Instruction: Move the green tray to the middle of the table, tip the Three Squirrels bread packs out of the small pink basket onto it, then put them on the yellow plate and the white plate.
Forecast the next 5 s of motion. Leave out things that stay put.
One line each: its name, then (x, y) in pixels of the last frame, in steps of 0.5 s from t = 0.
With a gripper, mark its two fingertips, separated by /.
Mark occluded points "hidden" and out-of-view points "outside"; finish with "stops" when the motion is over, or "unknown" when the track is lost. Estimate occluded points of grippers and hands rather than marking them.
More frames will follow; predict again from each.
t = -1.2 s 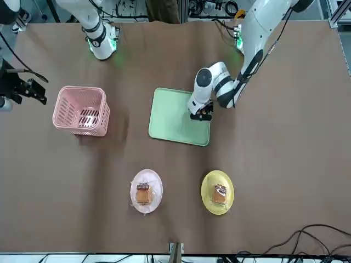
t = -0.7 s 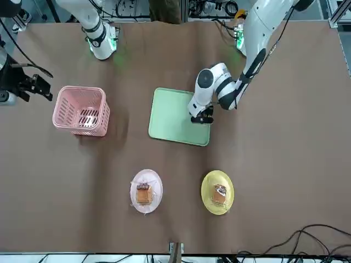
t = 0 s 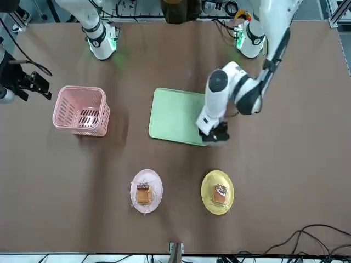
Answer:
left gripper: (50, 99)/(26, 100) (55, 98)/(30, 100) (57, 97)/(33, 100) stops
right gripper: (201, 136)/(223, 136) (212, 162)/(234, 162) (218, 182)/(239, 182) (216, 194)/(238, 194) (214, 196)/(235, 197) (213, 195)/(233, 197) (211, 194)/(231, 196) (210, 193)/(232, 196) (212, 194)/(236, 196) (220, 182)/(248, 183) (242, 148)/(279, 149)

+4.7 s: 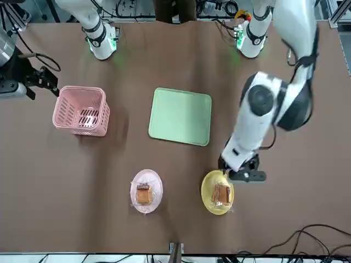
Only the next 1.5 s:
left gripper: (59, 96)/(34, 100) (58, 95)/(34, 98) (51, 95)/(27, 96) (42, 95)/(18, 94)
right gripper: (224, 173)/(253, 174) (253, 132)/(297, 132) (260, 113)/(304, 114) (263, 110)/(310, 110)

